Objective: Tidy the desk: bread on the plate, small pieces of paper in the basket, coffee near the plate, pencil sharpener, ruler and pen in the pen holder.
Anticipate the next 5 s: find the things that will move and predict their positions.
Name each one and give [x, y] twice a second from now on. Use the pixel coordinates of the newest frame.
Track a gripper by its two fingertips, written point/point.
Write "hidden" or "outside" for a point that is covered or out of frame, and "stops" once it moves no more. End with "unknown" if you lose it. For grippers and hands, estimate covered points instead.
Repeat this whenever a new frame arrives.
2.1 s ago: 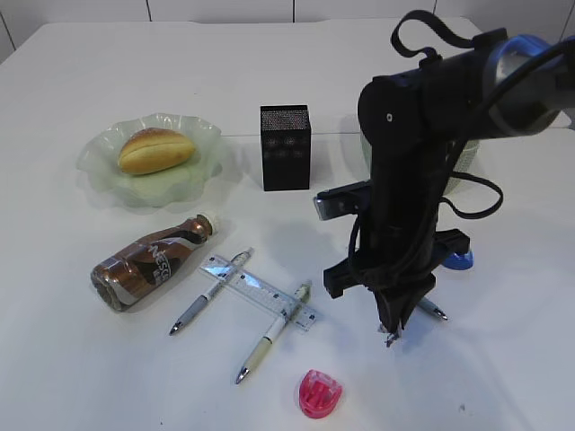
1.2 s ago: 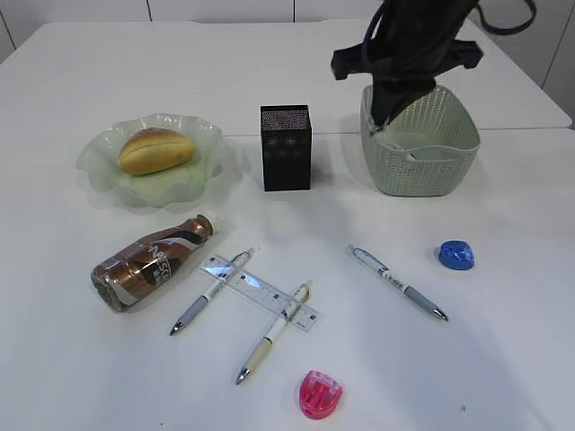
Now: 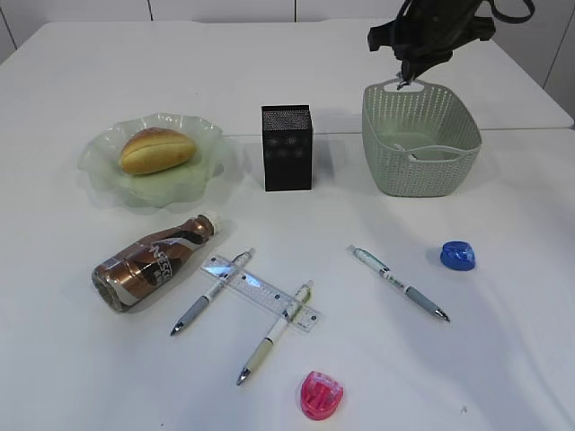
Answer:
small crumpled paper scrap: [402, 81] [422, 118] hidden hidden hidden hidden hidden hidden hidden hidden hidden
robot's left gripper: outside outside outside outside outside outside outside/[39, 134] [37, 161]/[78, 179] [60, 200]/[102, 226] [113, 200]/[152, 220] [135, 210]/[171, 228]
robot's right gripper: [405, 73]/[408, 73] [427, 113]/[429, 113] [396, 121]/[425, 123] [413, 110]/[452, 111] [457, 39]/[504, 42] [517, 84]/[573, 87] outside outside outside outside outside

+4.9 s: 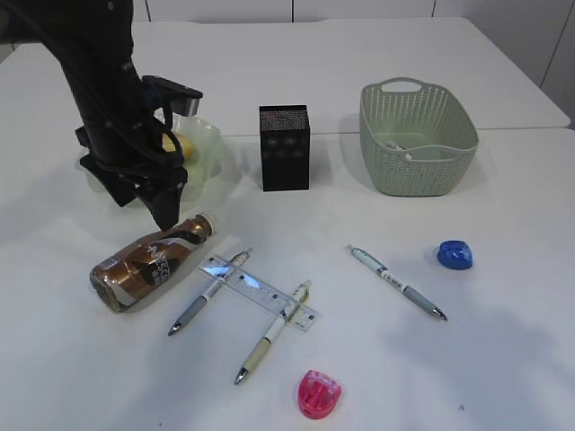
brown Nescafe coffee bottle: [151, 262] [151, 262] [151, 262] [151, 262] [150, 262] [146, 260] [135, 248] [119, 230] [104, 213] [101, 201] [108, 166]
robot's left gripper: [133, 204]/[170, 223] [143, 228]/[179, 245] [151, 237]/[184, 254] [157, 239]/[190, 257] [156, 253]/[188, 272] [162, 255]/[180, 265] [162, 244]/[181, 254] [165, 213]/[187, 220] [122, 206]/[146, 212] [112, 186]/[137, 191] [109, 145]/[135, 149]

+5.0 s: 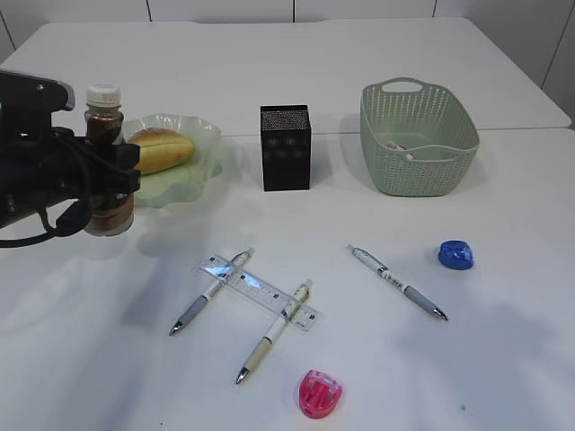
brown Nescafe coffee bottle: [108, 167] [107, 151] [110, 153] [116, 171] [122, 188] [125, 197] stops
robot's left gripper: [109, 146]/[135, 151] [98, 120]/[124, 121] [109, 144]/[134, 145] [119, 174]/[143, 176] [124, 177]/[150, 179] [120, 169]/[155, 173] [120, 166]/[154, 169] [116, 177]/[151, 182] [106, 162]/[144, 167] [95, 141]/[135, 147] [75, 109]/[118, 116]

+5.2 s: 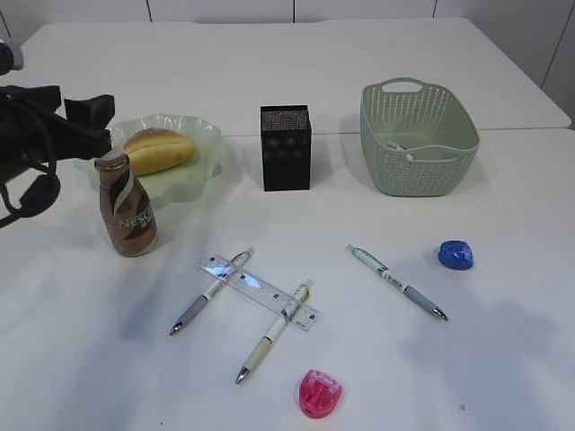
robot's left gripper: [65, 96]/[110, 103] [22, 75]/[70, 80] outside outside outside outside outside outside stops
robot's right gripper: outside outside outside outside outside [545, 202]/outside [495, 201]/[554, 211] [460, 210]/[513, 218] [422, 224]/[470, 228] [429, 245]/[476, 246] [432, 249]/[479, 249]

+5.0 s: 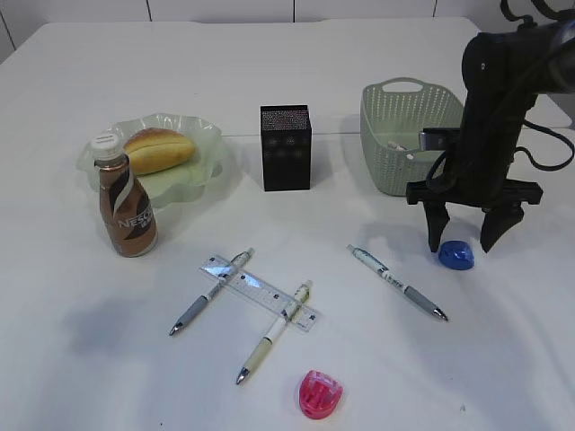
blue pencil sharpener: [456, 255] [456, 255] [456, 255] [456, 255] [456, 255] [456, 256] [455, 256] [455, 258] [452, 246] [446, 224] [431, 197]
robot's right gripper: [432, 249]/[479, 249] [432, 258]/[478, 258] [431, 263]/[478, 263] [431, 263]/[478, 263] [431, 263]/[478, 263] [429, 265]/[474, 265] [430, 263]/[468, 263] [436, 266]/[467, 266] [435, 267]/[465, 267] [436, 245]/[467, 245] [411, 210]/[442, 208]

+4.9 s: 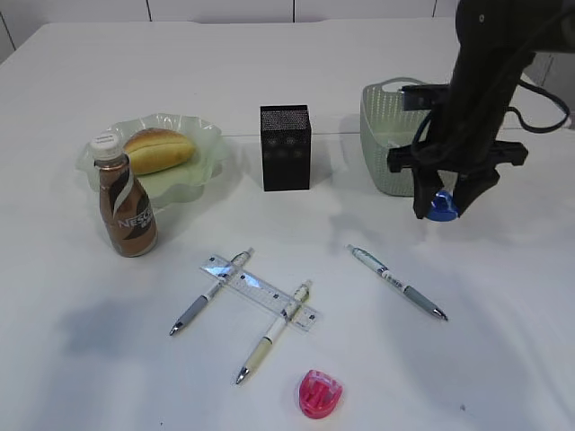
blue pencil sharpener: [441, 207] [397, 153] [378, 123] [360, 116] [336, 98] [313, 78] [296, 97] [296, 100] [292, 114] stops
robot's right gripper: [423, 218]/[454, 216] [366, 152]/[396, 150] [356, 127]/[385, 124] [341, 123]/[369, 120] [320, 110]/[346, 108] [291, 66]/[316, 64] [278, 96]/[301, 94] [275, 98]/[297, 96] [273, 116]/[294, 113] stops

